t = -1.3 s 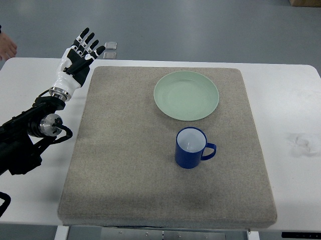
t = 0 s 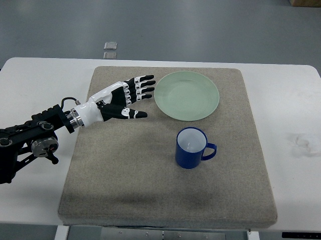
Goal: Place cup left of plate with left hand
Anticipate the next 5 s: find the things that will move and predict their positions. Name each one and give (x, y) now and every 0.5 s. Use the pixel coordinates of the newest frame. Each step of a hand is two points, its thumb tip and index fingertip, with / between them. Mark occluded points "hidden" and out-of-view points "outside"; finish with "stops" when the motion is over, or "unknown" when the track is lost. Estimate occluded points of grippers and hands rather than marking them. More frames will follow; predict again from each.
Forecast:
black and white robot hand: (147, 115)/(153, 76) (152, 144)/(169, 103) (163, 156)/(184, 115) (171, 158)/(192, 118) (176, 160)/(197, 120) (183, 161)/(203, 121) (188, 162)/(208, 122) (190, 163)/(210, 124) (191, 163)/(211, 127) (192, 161)/(211, 132) (194, 160)/(211, 136)

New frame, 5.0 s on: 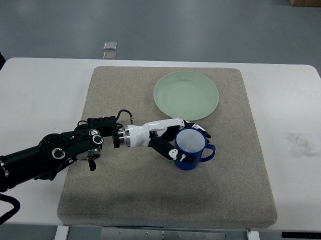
blue mug with white interior: (192, 149) (173, 132) (137, 116) (108, 110) (100, 109) stops
black and white robot hand: (194, 160)/(211, 136) (176, 143)/(191, 119) (140, 125)/(154, 100) (111, 118)/(123, 92) (105, 117)/(114, 90) (106, 118)/(114, 87) (108, 120)/(114, 85) (99, 111)/(106, 75) (86, 90)/(90, 53) (84, 61)/(80, 27) (98, 47)/(85, 27)

